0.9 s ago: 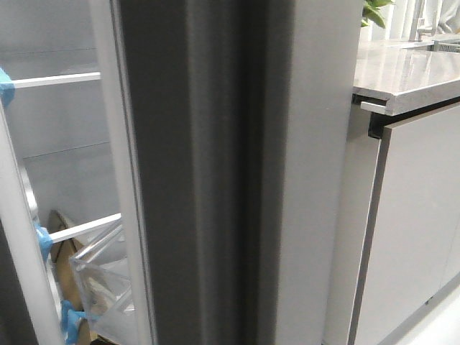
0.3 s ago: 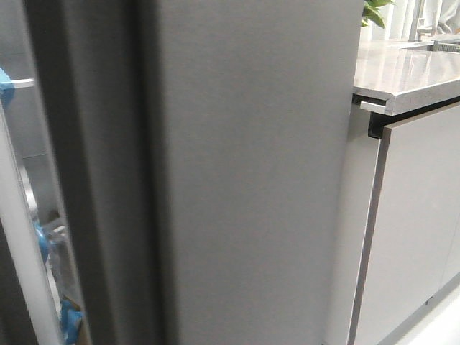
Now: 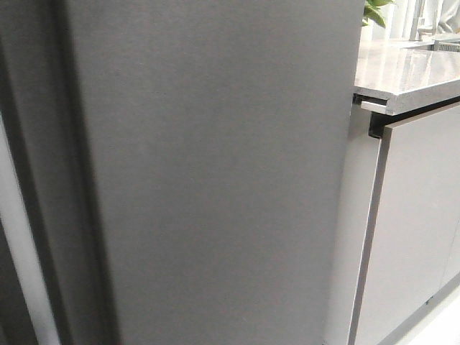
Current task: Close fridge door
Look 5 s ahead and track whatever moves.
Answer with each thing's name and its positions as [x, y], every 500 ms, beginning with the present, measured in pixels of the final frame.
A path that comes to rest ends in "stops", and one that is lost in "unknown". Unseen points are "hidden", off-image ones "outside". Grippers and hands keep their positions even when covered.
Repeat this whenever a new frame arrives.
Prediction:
dark gray fridge door: [180, 169] [166, 169] stops

